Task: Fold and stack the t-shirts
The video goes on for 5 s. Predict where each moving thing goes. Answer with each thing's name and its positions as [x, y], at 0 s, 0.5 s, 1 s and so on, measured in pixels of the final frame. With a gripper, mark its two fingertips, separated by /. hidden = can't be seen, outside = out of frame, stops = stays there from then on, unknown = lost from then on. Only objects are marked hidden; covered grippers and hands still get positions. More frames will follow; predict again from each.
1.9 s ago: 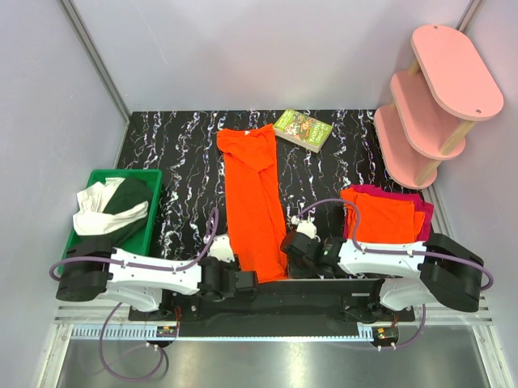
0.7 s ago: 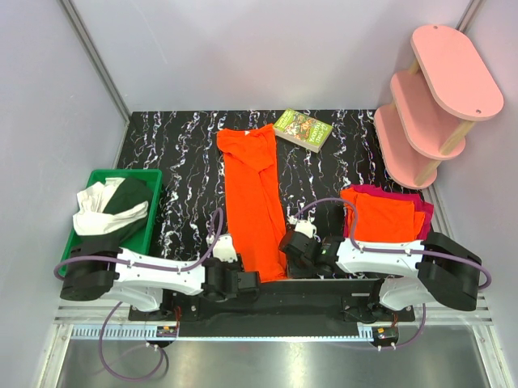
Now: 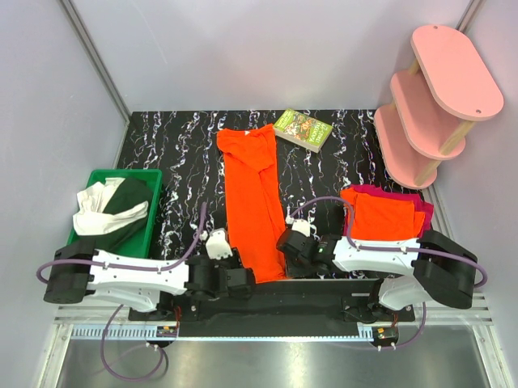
orange t-shirt: [253, 201] [253, 201] [253, 202] [252, 204] [250, 199] [248, 194] [247, 190] [246, 183] [246, 178] stops
robot's left gripper: [233, 274]/[245, 271] [226, 279]/[238, 276] [237, 282]/[240, 281] [238, 281]/[238, 281] [237, 278]/[237, 278] [240, 265]/[240, 265] [226, 247]/[226, 247] [215, 209]/[215, 209] [214, 182]/[214, 182] [220, 174]/[220, 174] [216, 174]/[217, 174]
robot's right gripper: [286, 272]/[292, 272] [286, 272]/[292, 272] [286, 272]/[292, 272] [286, 272]/[292, 272] [289, 272]/[289, 272] [288, 262]/[288, 262] [279, 239]/[279, 239] [281, 192]/[281, 192] [274, 174]/[274, 174] [276, 168]/[276, 168] [272, 171]/[272, 171]

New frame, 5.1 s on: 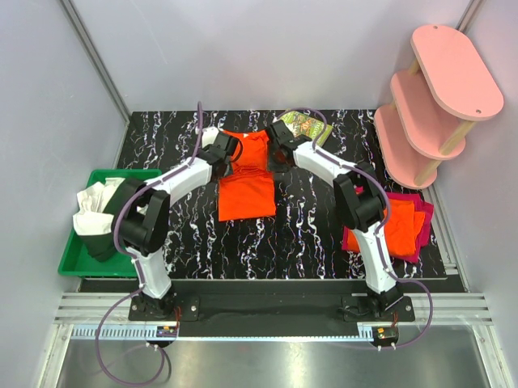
robot's left gripper: [209, 175]/[222, 171] [222, 175]/[222, 175] [236, 201]/[236, 201] [237, 205]/[237, 205] [230, 209]/[238, 207] [220, 216]/[233, 211] [213, 220]/[226, 215] [211, 221]/[224, 216] [211, 223]/[224, 218] [217, 218]/[228, 214] [222, 218]/[226, 216]
robot's right gripper: [270, 170]/[277, 170] [271, 169]/[271, 169] [263, 180]/[263, 180] [255, 163]/[255, 163] [264, 149]/[270, 150] [264, 195]/[280, 195] [270, 220]/[285, 220] [266, 216]/[280, 216] [270, 213]/[274, 213] stops

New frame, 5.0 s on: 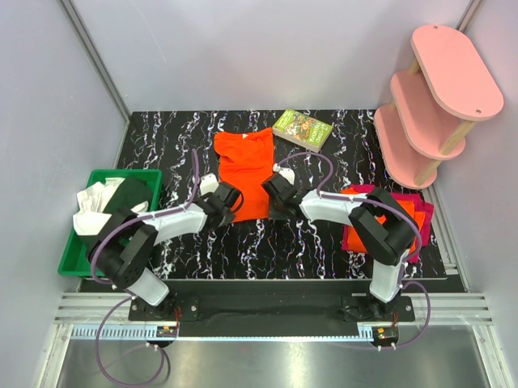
orange t-shirt: [246, 175] [249, 187] [251, 199] [250, 211] [249, 201] [250, 191] [251, 183] [250, 178] [248, 173] [252, 172] [255, 175]
robot's left gripper: [222, 218]/[226, 216] [226, 223]/[226, 223] [232, 247]/[232, 247] [230, 261]/[230, 261] [221, 235]/[221, 235] [215, 193]/[215, 193] [212, 169]/[212, 169] [206, 169]/[206, 169] [198, 177]/[207, 172] [212, 170]/[224, 165] [241, 181]/[249, 178]
robot's right gripper: [273, 214]/[273, 214] [277, 221]/[277, 221] [280, 243]/[280, 243] [283, 256]/[283, 256] [282, 228]/[282, 228] [278, 180]/[278, 180] [272, 159]/[272, 159] [259, 152]/[259, 152] [257, 156]/[269, 157] [273, 164]/[288, 165] [275, 175]/[286, 176]

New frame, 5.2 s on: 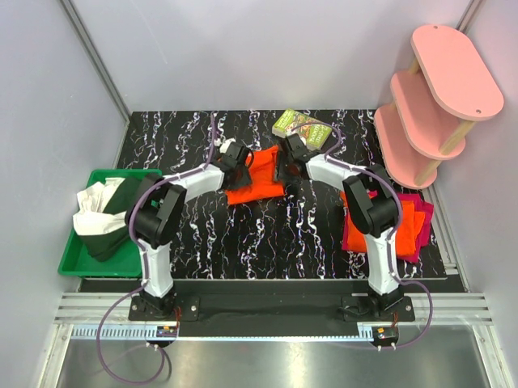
orange t-shirt: [256, 176] [256, 211] [256, 220] [256, 221] [255, 219] [252, 214] [250, 211] [251, 210] [256, 205] stops
robot's left gripper: [239, 186]/[248, 183] [239, 219]/[249, 217] [235, 200]/[246, 197] [238, 211]/[239, 211] [241, 213]/[242, 212] [236, 204]/[238, 204] [237, 200]/[240, 199] [237, 199]/[240, 199] [235, 203]/[238, 202] [233, 192]/[237, 191] [241, 196]/[244, 196]
robot's right gripper: [275, 181]/[286, 182] [273, 217]/[284, 218] [268, 190]/[277, 190] [270, 193]/[270, 193] [269, 193]/[269, 193] [271, 177]/[271, 177] [266, 189]/[266, 189] [266, 201]/[266, 201] [274, 189]/[274, 189] [271, 176]/[271, 176] [268, 221]/[268, 221]

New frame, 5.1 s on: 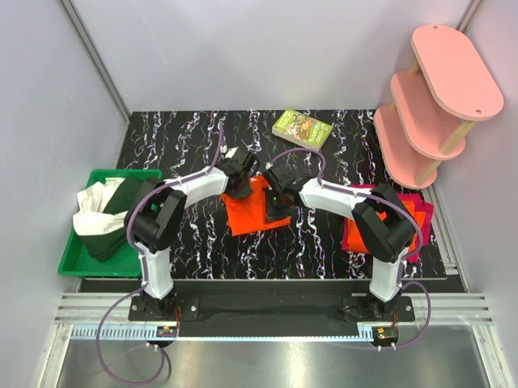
orange t-shirt: [255, 206] [257, 205] [256, 204] [256, 204] [256, 204] [256, 204] [256, 204] [256, 204] [256, 204] [263, 205] [291, 205]
robot's left gripper: [242, 196]/[245, 195] [245, 192]/[248, 191] [232, 178]/[242, 175] [239, 216]/[249, 215] [238, 207]/[248, 205] [239, 212]/[248, 211] [240, 212]/[249, 211] [240, 212]/[249, 211] [240, 212]/[249, 211] [241, 212]/[250, 211] [236, 203]/[248, 200]
robot's right gripper: [267, 221]/[267, 221] [264, 228]/[264, 228] [265, 183]/[281, 181] [283, 208]/[299, 206] [285, 201]/[300, 201] [285, 202]/[301, 202] [276, 205]/[291, 206] [274, 202]/[288, 204] [274, 200]/[282, 201] [283, 204]/[283, 204] [302, 182]/[302, 182]

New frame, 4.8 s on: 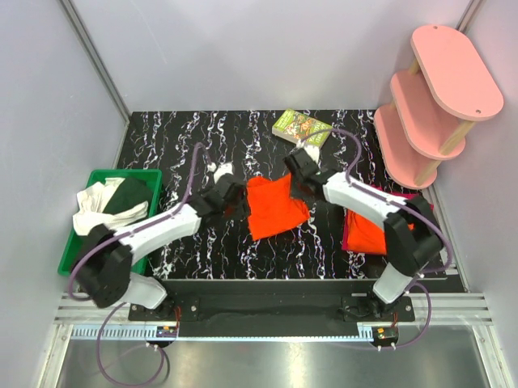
orange t-shirt: [275, 207] [318, 201] [343, 193] [357, 186] [365, 202] [364, 207] [332, 202] [295, 196] [252, 191] [244, 204] [259, 220]
robot's left gripper: [238, 211]/[249, 209] [226, 219]/[238, 216] [228, 224]/[240, 221] [231, 226]/[243, 224] [236, 228]/[248, 226] [243, 228]/[254, 227] [246, 224]/[257, 223] [234, 223]/[245, 219] [211, 216]/[222, 209] [203, 217]/[215, 210] [221, 209]/[233, 203]
robot's right gripper: [297, 194]/[297, 194] [325, 178]/[325, 178] [368, 167]/[368, 167] [378, 161]/[378, 161] [391, 185]/[391, 185] [385, 194]/[385, 194] [316, 156]/[316, 156] [282, 154]/[282, 154] [248, 173]/[248, 173] [254, 199]/[254, 199] [282, 226]/[282, 226]

